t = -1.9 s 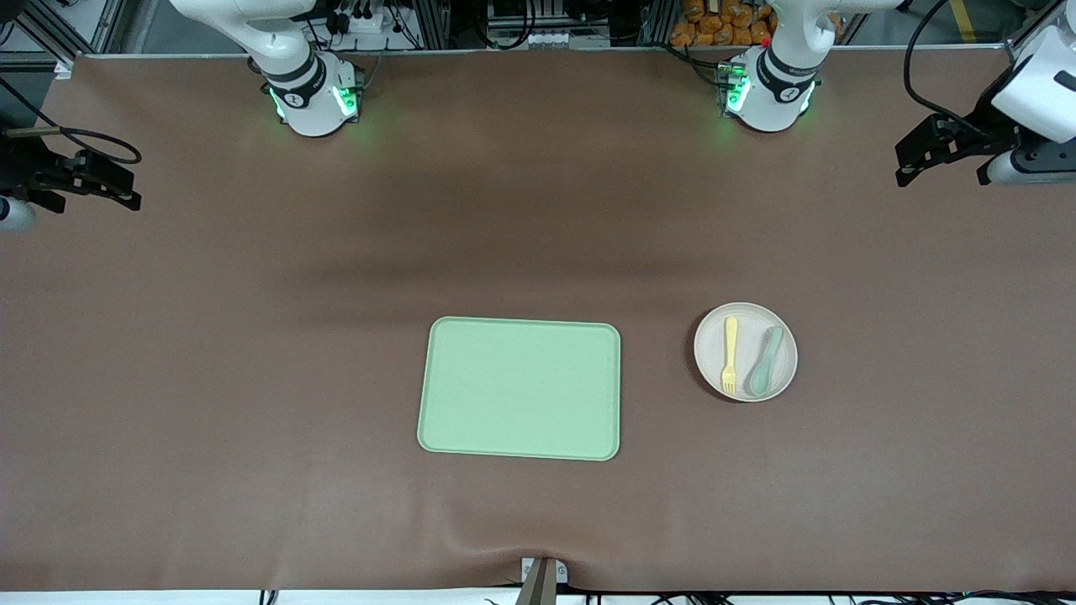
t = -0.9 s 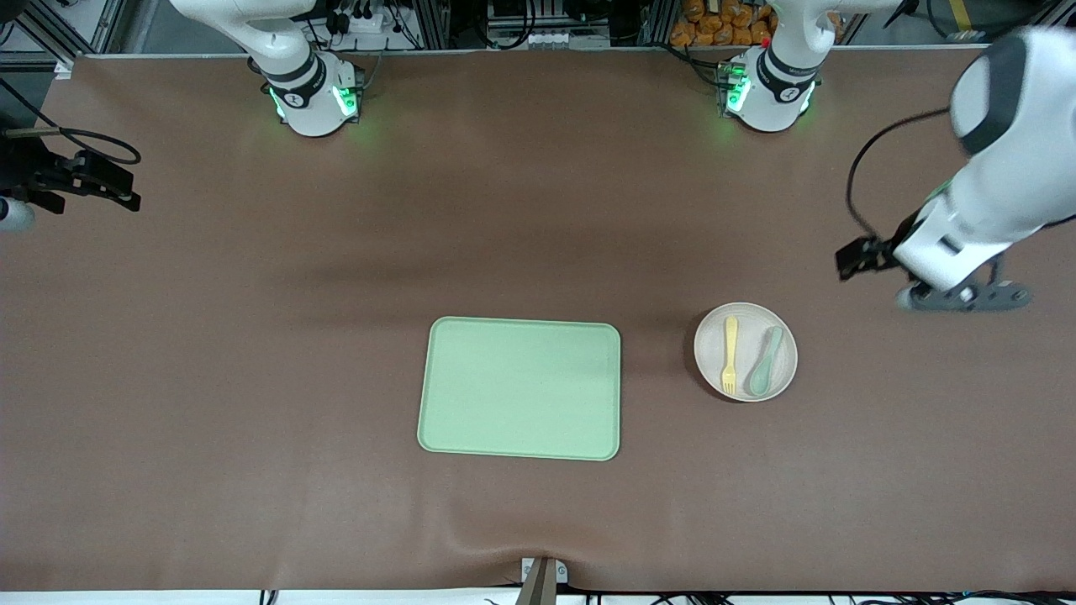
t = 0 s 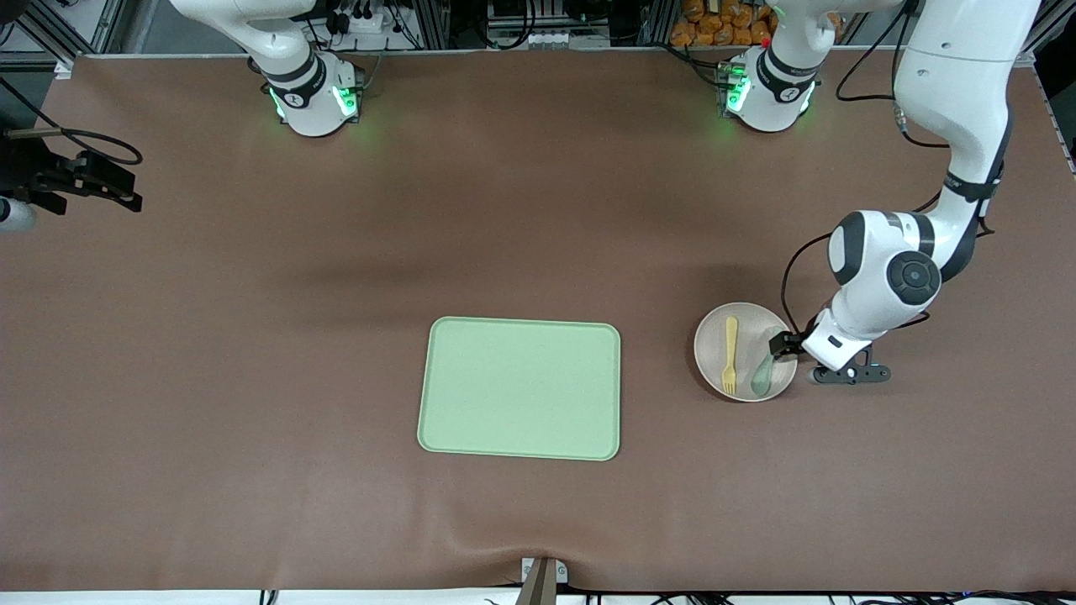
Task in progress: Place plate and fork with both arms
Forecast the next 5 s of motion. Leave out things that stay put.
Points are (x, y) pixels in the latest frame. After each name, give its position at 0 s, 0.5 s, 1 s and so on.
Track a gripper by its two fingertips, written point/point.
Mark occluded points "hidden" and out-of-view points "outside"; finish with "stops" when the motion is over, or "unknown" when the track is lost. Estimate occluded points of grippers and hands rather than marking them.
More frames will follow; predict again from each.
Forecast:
round beige plate: (745, 351) (743, 352) (719, 363) (694, 374) (659, 383) (609, 390) (564, 397) stops
yellow fork: (730, 355) (728, 355) (706, 368) (683, 380) (649, 390) (599, 397) (553, 404) stops
pale green spoon: (767, 361) (765, 362) (742, 372) (719, 381) (684, 389) (633, 396) (588, 402) stops
robot's left gripper: (777, 356)/(818, 355) (779, 360)/(810, 359) (785, 359)/(799, 358) (771, 373)/(774, 373) (689, 375)/(692, 375) (598, 360)/(600, 360) (611, 393)/(614, 392) (585, 394)/(610, 392) (636, 362)/(690, 359) (727, 273)/(792, 265) (809, 225)/(879, 212)
robot's right gripper: (67, 208)/(137, 205) (67, 208)/(137, 205) (67, 208)/(137, 205) (68, 208)/(137, 205) (68, 208)/(137, 205) (68, 208)/(138, 205) (70, 209)/(139, 206) (78, 216)/(146, 213) (79, 217)/(147, 214) (79, 217)/(147, 214) (170, 248)/(229, 237)

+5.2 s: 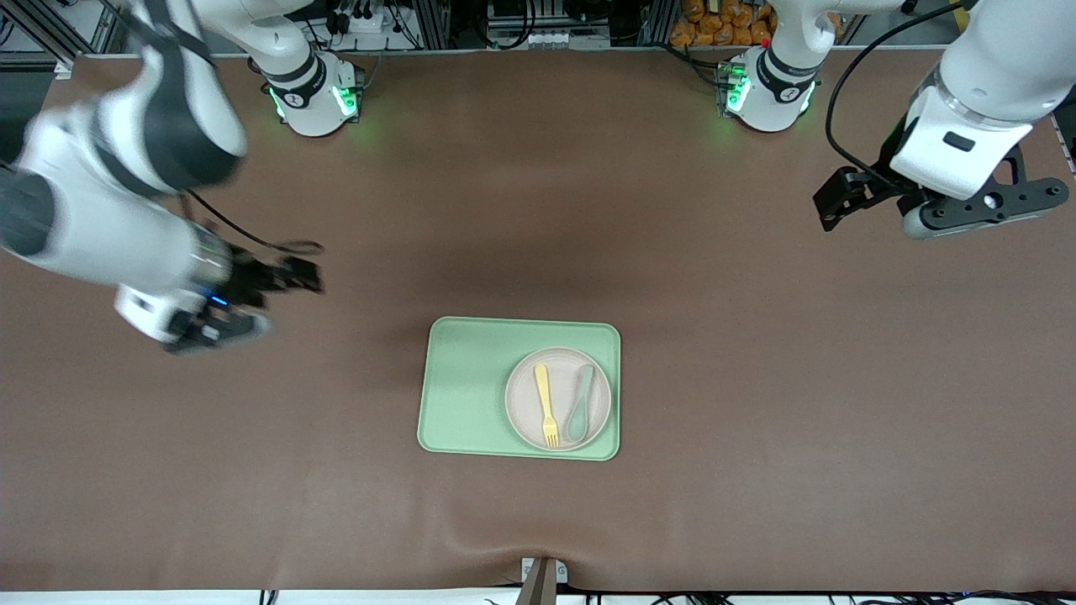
yellow fork: (546, 405) (546, 405) (546, 405) (546, 405) (548, 402) (548, 403) (547, 406) (519, 407) (470, 404) (452, 400) (449, 398)
robot's left gripper: (827, 225)/(898, 211) (878, 218)/(950, 209) stops
robot's right gripper: (265, 301)/(318, 287) (446, 385)/(492, 373) (496, 389)/(541, 384) (518, 380)/(563, 379) (517, 384)/(561, 382) (532, 385)/(554, 383) (541, 385)/(549, 384) (513, 393)/(521, 393) (463, 382)/(471, 383) (438, 377)/(469, 381) (320, 367)/(372, 366)

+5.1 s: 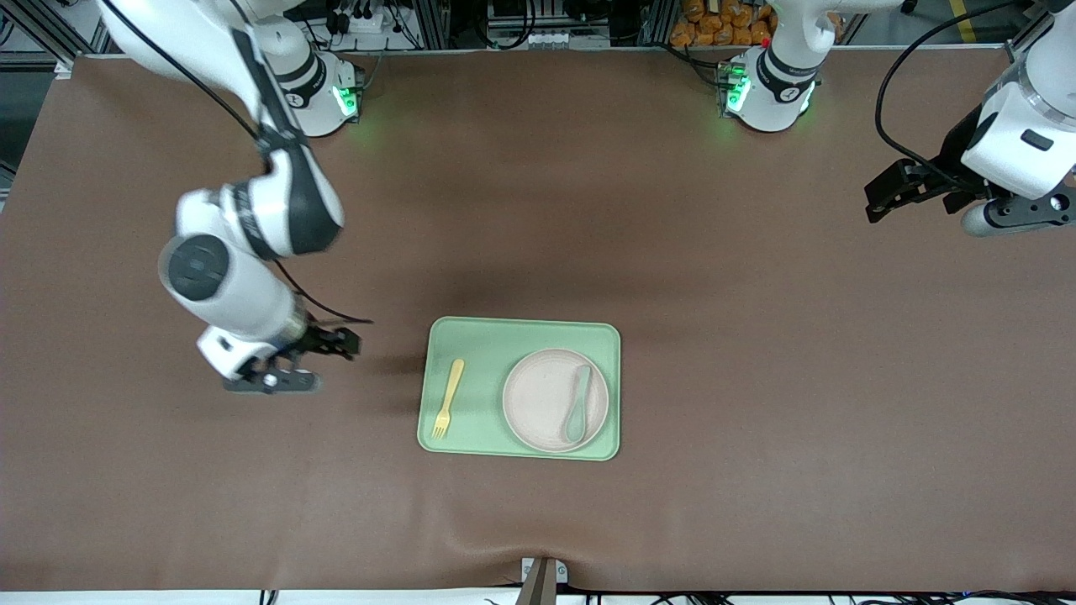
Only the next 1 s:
robot's left gripper: (873, 217)/(943, 207) (869, 216)/(940, 207) (848, 216)/(918, 210)
robot's right gripper: (293, 354)/(345, 354) (165, 269)/(222, 265) (105, 216)/(166, 217)

